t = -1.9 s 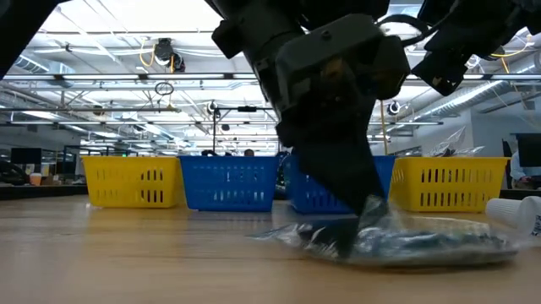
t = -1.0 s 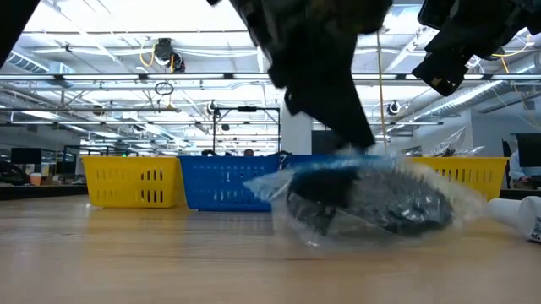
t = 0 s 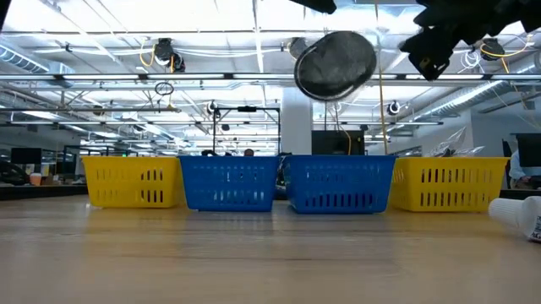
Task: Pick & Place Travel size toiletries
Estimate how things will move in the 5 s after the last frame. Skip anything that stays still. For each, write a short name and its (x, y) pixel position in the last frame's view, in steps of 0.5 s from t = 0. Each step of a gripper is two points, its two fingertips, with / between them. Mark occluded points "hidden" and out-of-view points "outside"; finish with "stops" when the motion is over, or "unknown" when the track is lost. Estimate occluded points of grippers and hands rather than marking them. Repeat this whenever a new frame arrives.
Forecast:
black item in clear plastic bag: (338, 60) (337, 62) (343, 53) (341, 60) (339, 62) (342, 67) (367, 93) (395, 111) (419, 127) (426, 134) (434, 142)
robot's left gripper: (332, 8)/(332, 8) (333, 9)/(333, 9) (334, 9)/(334, 9) (334, 9)/(334, 9) (334, 10)/(334, 10) (332, 11)/(333, 11) (298, 36)/(302, 35) (293, 35)/(296, 34) (290, 68)/(292, 67) (303, 77)/(304, 76) (307, 73)/(309, 72)
robot's right gripper: (415, 23)/(402, 46) (399, 13)/(385, 36) (378, 6)/(363, 29) (378, 2)/(362, 26) (361, 37)/(354, 48) (359, 45)/(359, 46) (384, 71)/(384, 71) (416, 91)/(416, 91) (429, 104)/(429, 104) (435, 126)/(435, 126) (435, 117)/(436, 131)

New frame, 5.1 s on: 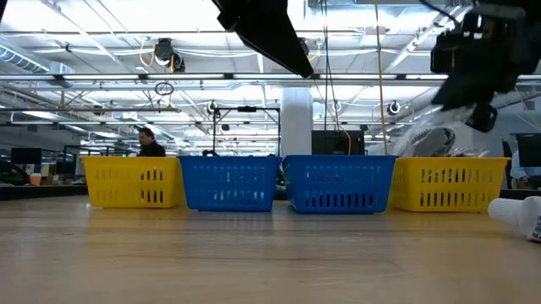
black item in clear plastic bag: (435, 144) (447, 153) (451, 155) stops
robot's left gripper: (309, 72)/(311, 71) (311, 70)/(313, 69) (311, 70)/(313, 68) (308, 67)/(311, 64) (270, 78)/(271, 76) (246, 90)/(245, 90) (222, 104)/(222, 105) (197, 53)/(198, 53) (185, 29)/(185, 28) (189, 32)/(189, 31) (189, 33)/(189, 31)
robot's right gripper: (433, 105)/(433, 121) (439, 68)/(436, 86) (507, 40)/(490, 74) outside outside (534, 64)/(519, 88) outside outside (508, 159)/(504, 170) (506, 191)/(502, 209) (487, 190)/(488, 208)

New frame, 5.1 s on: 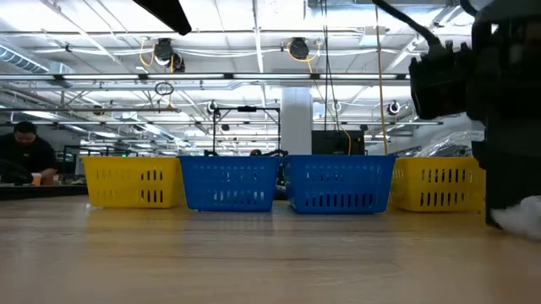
robot's right gripper: (493, 208)/(494, 223) (502, 226)/(499, 239) (522, 160)/(497, 179) outside/(537, 176) outside/(534, 192) outside/(539, 236) outside/(515, 210) outside outside outside outside

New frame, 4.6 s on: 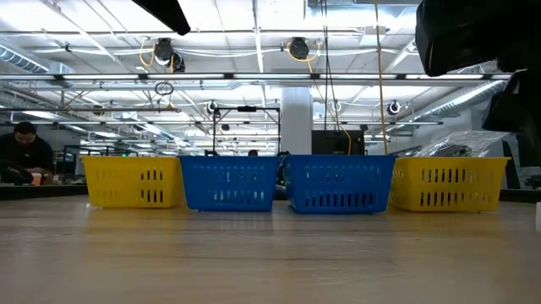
white toothpaste tube: (539, 218) (539, 218) (539, 218) hidden hidden hidden hidden hidden hidden hidden (266, 44)
robot's left gripper: (189, 33)/(189, 31) (189, 33)/(189, 31) (189, 33)/(189, 31) (191, 31)/(192, 29) outside outside outside outside outside outside (259, 64)/(259, 64)
robot's right gripper: outside outside outside (421, 51)/(418, 58) outside outside outside outside outside outside outside

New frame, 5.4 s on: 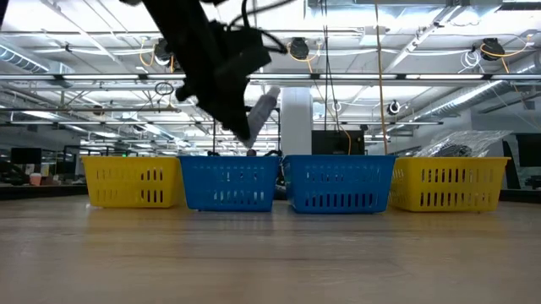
white toothpaste tube: (259, 117) (254, 135) (245, 189) (243, 194) stops
black toiletry tube: (281, 193) (281, 193) (281, 193) (281, 193) (281, 193) (281, 193) (281, 193) (281, 193) (283, 193) (288, 193) (294, 193)
robot's left gripper: (250, 136)/(250, 136) (239, 156)/(239, 156) (236, 157)/(239, 156) (250, 103)/(253, 102) (255, 125)/(257, 127) (264, 145)/(263, 149) (267, 172)/(265, 176) (266, 188)/(263, 193) (270, 189)/(267, 192) (269, 189)/(267, 192) (273, 149)/(273, 149)
robot's right gripper: outside outside outside outside outside outside (351, 14)/(352, 16) stops

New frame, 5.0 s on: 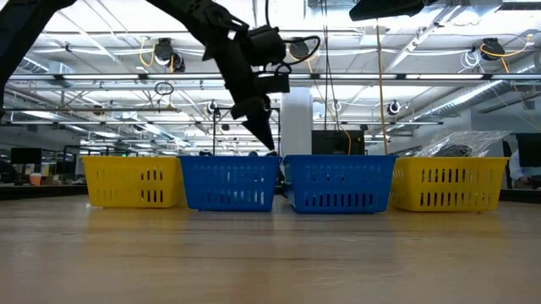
black toiletry tube: (294, 193) (294, 193) (294, 193) (294, 193) (294, 193) (294, 193) (291, 147) (288, 100) (285, 54) (287, 30) (281, 22)
robot's left gripper: (273, 149)/(273, 149) (277, 156)/(280, 155) (286, 163)/(297, 158) (286, 173)/(299, 170) (283, 191)/(297, 189) (282, 192)/(288, 192) (278, 184)/(283, 185) (278, 116)/(283, 115) (268, 53)/(270, 56) (268, 29)/(269, 33) (263, 22)/(264, 28)
robot's right gripper: (352, 16)/(353, 18) (352, 19)/(353, 21) (351, 23)/(351, 24) (352, 34)/(353, 35) (350, 29)/(351, 31) (350, 29)/(350, 30) (350, 29)/(351, 31) (350, 30)/(351, 31) (341, 37)/(343, 38) (323, 17)/(324, 20) (322, 9)/(323, 12)

